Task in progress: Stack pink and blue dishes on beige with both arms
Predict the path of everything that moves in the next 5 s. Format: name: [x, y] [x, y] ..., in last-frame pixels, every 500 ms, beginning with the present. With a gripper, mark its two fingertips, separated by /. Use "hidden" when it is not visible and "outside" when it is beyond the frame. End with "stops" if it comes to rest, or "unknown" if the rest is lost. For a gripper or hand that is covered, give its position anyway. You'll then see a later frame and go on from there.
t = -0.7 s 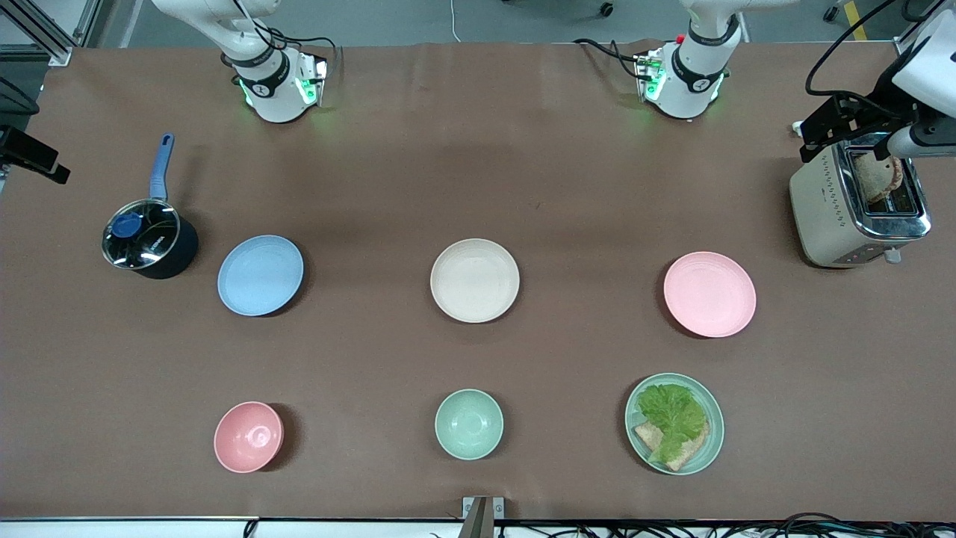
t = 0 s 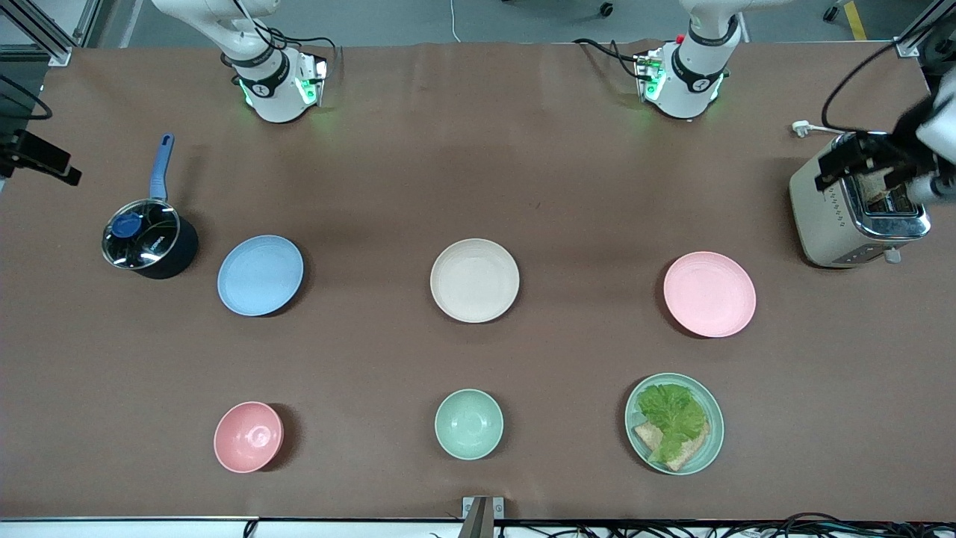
pink plate: [710, 293] [710, 293] [710, 293] [710, 293] [710, 305] [656, 289] [541, 275] [505, 277] [482, 278] stops
blue plate: [260, 275] [260, 275] [260, 275] [260, 275] [260, 275] [261, 275] [269, 275] [248, 276] [270, 276] [360, 274] [442, 269]
robot's left gripper: [819, 184]/[883, 182] [806, 271]/[855, 279] [764, 305]/[801, 318] [746, 313]/[765, 321] [755, 320]/[756, 321] [705, 302]/[707, 302] [588, 278]/[590, 278] [534, 276]/[536, 276] [522, 280]/[534, 280] [584, 324]/[632, 319] [707, 281]/[771, 276]
robot's right gripper: [15, 172]/[76, 179] [105, 253]/[154, 248] [155, 295]/[190, 281] [188, 302]/[220, 287] [210, 299]/[235, 285] [227, 294]/[239, 286] [234, 291]/[236, 290] [187, 285]/[189, 285] [225, 283]/[227, 283] [314, 276]/[317, 276] [405, 268]/[407, 268]

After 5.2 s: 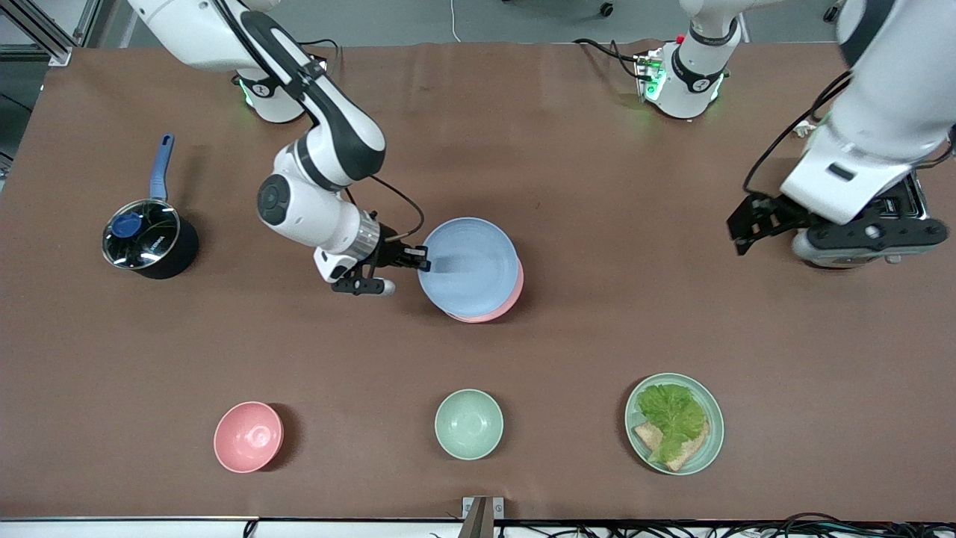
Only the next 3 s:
robot's left gripper: [741, 249]/[808, 247] [776, 189]/[847, 189] [799, 164]/[869, 163] [805, 157]/[872, 156] [811, 160]/[879, 159] [798, 158]/[865, 159] [797, 156]/[864, 157]
robot's right gripper: [425, 267]/[428, 267] [443, 269]/[446, 269] [440, 265]/[444, 265] [423, 269]/[446, 269] [294, 278]/[334, 280] [96, 258]/[144, 273] [21, 187]/[79, 199]

